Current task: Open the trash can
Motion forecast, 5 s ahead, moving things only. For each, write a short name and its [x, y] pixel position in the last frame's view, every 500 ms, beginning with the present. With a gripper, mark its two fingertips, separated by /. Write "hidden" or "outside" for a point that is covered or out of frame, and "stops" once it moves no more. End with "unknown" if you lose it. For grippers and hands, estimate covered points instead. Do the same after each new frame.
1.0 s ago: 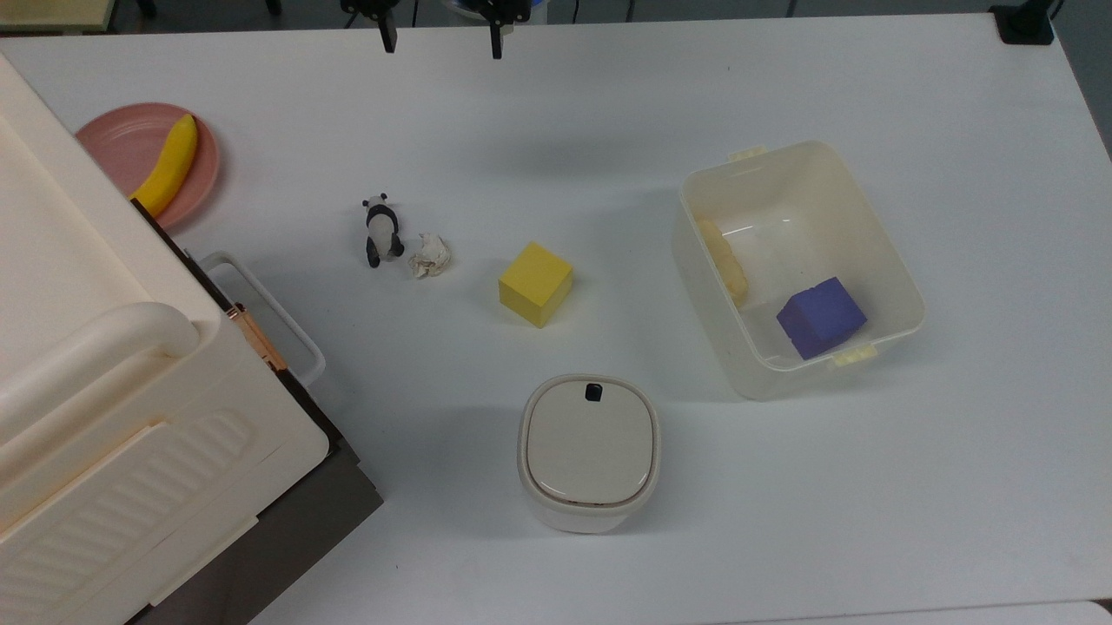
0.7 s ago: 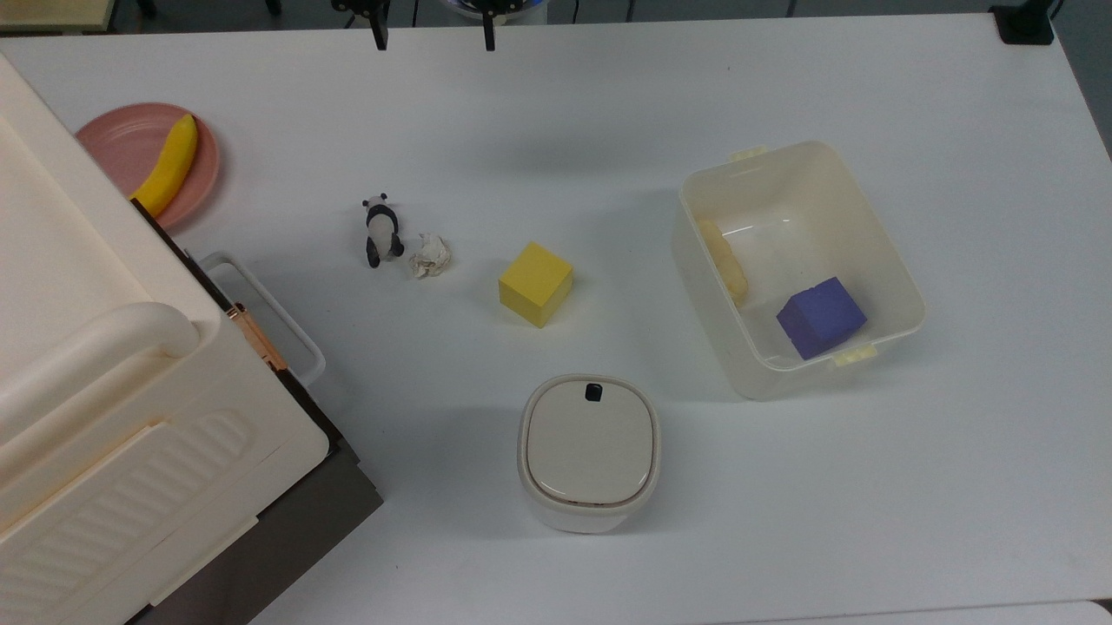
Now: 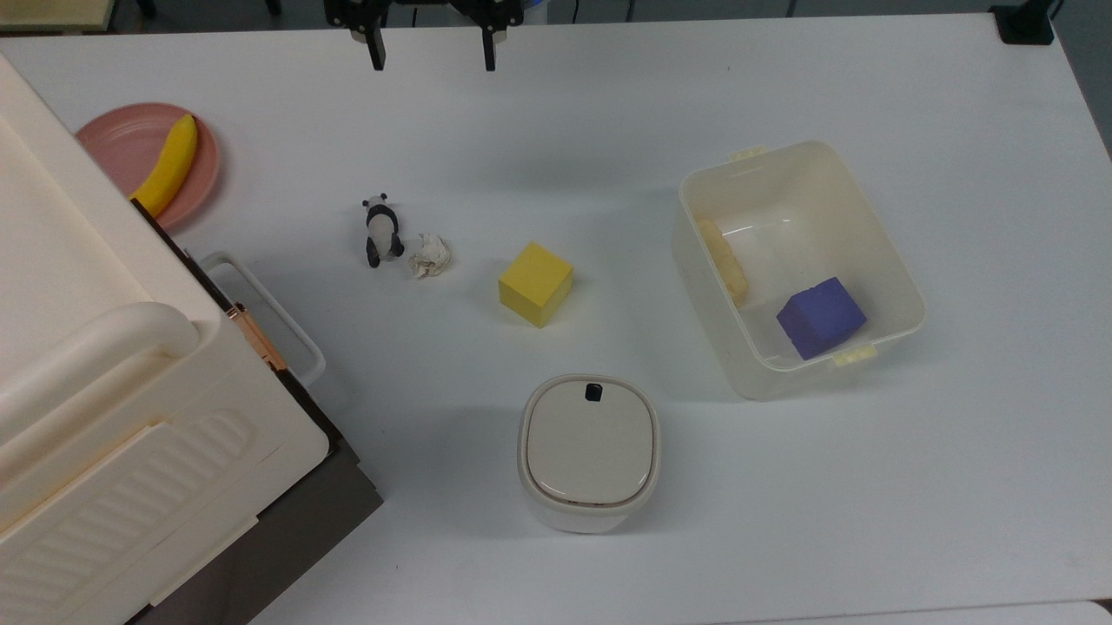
gripper: [387, 68]/[487, 69] [414, 98]/[467, 99] [503, 226]/[503, 226] [588, 290]/[589, 290] [628, 365]/[629, 364] [606, 388]/[607, 388] [597, 403]/[597, 403] [594, 408]/[595, 408] [585, 315]/[594, 313] [490, 139]/[578, 134] [400, 28]/[502, 38]

